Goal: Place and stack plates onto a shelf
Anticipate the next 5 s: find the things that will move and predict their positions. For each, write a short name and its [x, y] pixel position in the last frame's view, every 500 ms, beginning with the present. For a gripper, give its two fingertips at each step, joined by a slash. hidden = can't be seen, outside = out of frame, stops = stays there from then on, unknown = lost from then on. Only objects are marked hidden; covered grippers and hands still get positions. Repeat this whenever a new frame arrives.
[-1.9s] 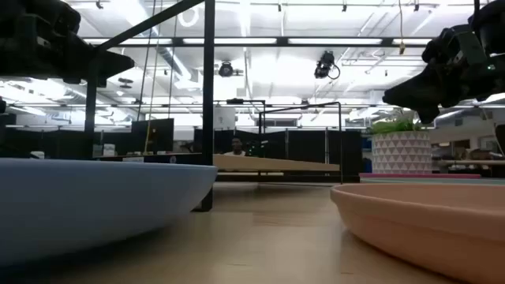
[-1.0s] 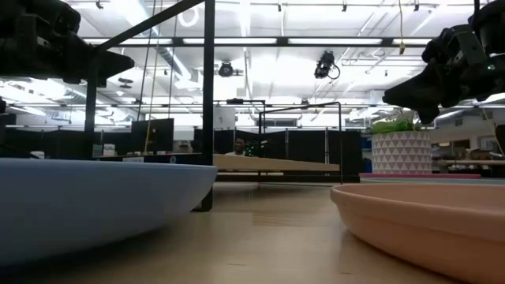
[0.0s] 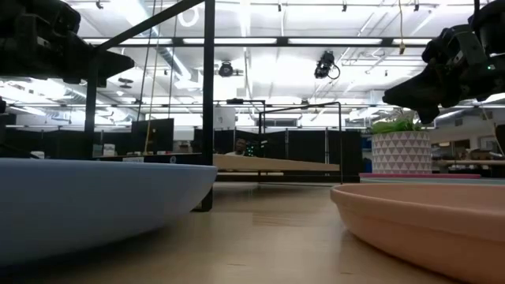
pink plate: [420, 181] [420, 181] [420, 181] [420, 181] [420, 181] [420, 181] [420, 181] [423, 181] [433, 171] [429, 133] [416, 103]
robot's left gripper: [133, 63]/[130, 61] [133, 61]/[130, 59] [128, 37]/[124, 33] [125, 20]/[121, 14] [125, 17]/[121, 12] [127, 20]/[123, 15] stops
robot's right gripper: [383, 96]/[382, 100] [383, 96]/[381, 100] [380, 80]/[378, 84] [377, 61]/[375, 67] [373, 107]/[373, 110] [405, 143]/[404, 143] [423, 173]/[421, 170] [431, 186]/[429, 184] [438, 170]/[437, 170] [434, 123]/[434, 123] [422, 97]/[422, 97]

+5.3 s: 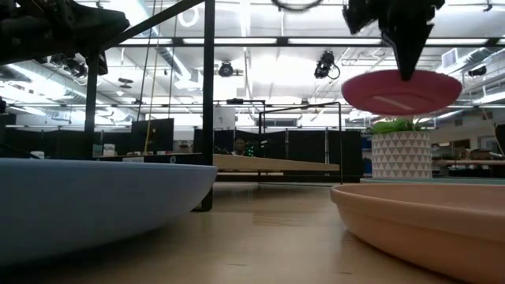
pink plate: [402, 92] [380, 77] [339, 106] [297, 135] [289, 144] [288, 152] stops
pale green plate: [436, 189] [436, 189] [436, 189] [436, 189] [436, 189] [436, 189] [436, 189] [436, 189] [436, 189] [406, 174] [332, 137]
robot's right gripper: [407, 80]/[407, 80] [407, 54]/[406, 54] [332, 106]/[331, 106] [314, 138]/[314, 137] [311, 140]/[310, 140] [311, 133]/[306, 131] [355, 119]/[346, 119] [383, 168]/[371, 166] [393, 189]/[383, 187] [396, 170]/[396, 169] [334, 103]/[334, 103]

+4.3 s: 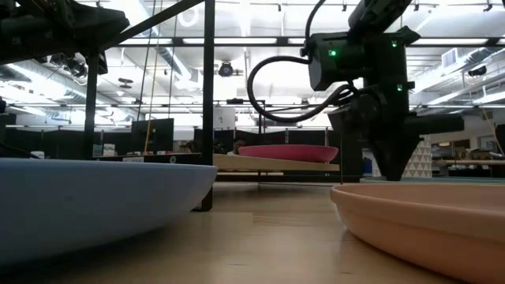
pale green plate: [436, 189] [361, 151] [287, 114] [241, 113] [222, 128] [218, 133] [214, 139] [213, 143] stops
orange plate: [450, 229] [450, 229] [450, 229] [450, 229] [450, 229] [450, 229] [450, 229] [450, 229] [449, 229] [396, 176] [330, 109]
robot's right gripper: [393, 186]/[392, 186] [372, 125]/[372, 125] [289, 92]/[289, 92] [240, 111]/[240, 111] [227, 127]/[227, 128] [245, 82]/[245, 84] [331, 107]/[328, 109] [431, 164]/[408, 172] [446, 210]/[426, 208] [390, 144]/[390, 144] [329, 81]/[329, 81]

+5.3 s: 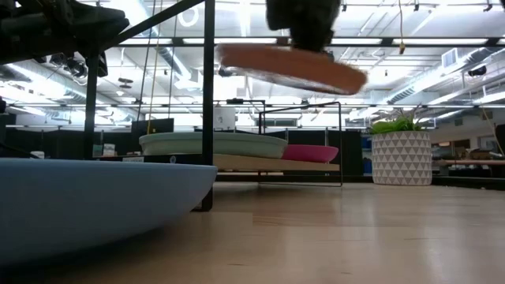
orange plate: [290, 69] [254, 96] [218, 123] [217, 129] [216, 135] stops
robot's right gripper: [292, 82]/[292, 82] [250, 104]/[250, 105] [226, 124]/[227, 125] [221, 126]/[221, 127] [226, 110]/[227, 114] [251, 127]/[251, 129] [251, 138]/[251, 139] [249, 120]/[249, 120] [245, 128]/[245, 129] [254, 139]/[253, 139] [249, 107]/[250, 107]

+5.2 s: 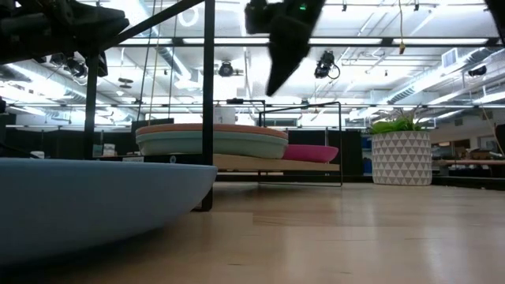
dark grey plate: hidden hidden hidden hidden hidden hidden hidden hidden [159, 140] [195, 134] [240, 127]
robot's left gripper: [127, 20]/[123, 15] [127, 20]/[123, 15] [134, 17]/[132, 11] [167, 32]/[168, 27] [188, 108]/[191, 105] [183, 144]/[187, 143] [173, 167]/[180, 169] [163, 177]/[167, 180] [156, 151]/[156, 151] [170, 108]/[170, 108] [218, 108]/[218, 108]
robot's right gripper: [268, 95]/[268, 96] [331, 109]/[330, 109] [350, 115]/[347, 115] [348, 112]/[345, 112] [361, 118]/[356, 117] [361, 116]/[356, 117] [364, 115]/[358, 116] stops

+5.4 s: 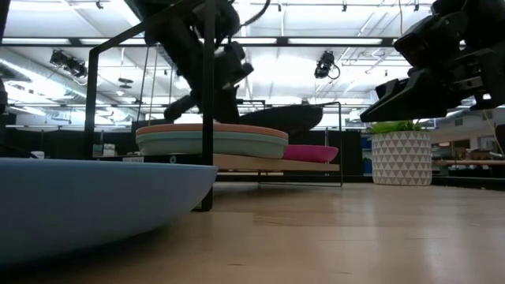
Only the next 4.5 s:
dark grey plate: [275, 121] [289, 145] stops
red plate: hidden hidden hidden hidden hidden hidden hidden hidden [274, 106] [279, 120]
robot's left gripper: [242, 128]/[241, 129] [255, 112]/[248, 120] [186, 114]/[185, 112] [142, 152]/[145, 153] [132, 164]/[128, 164] [113, 178]/[108, 180] [124, 148]/[124, 148] [171, 84]/[171, 84] [231, 97]/[231, 97] [237, 129]/[237, 129]

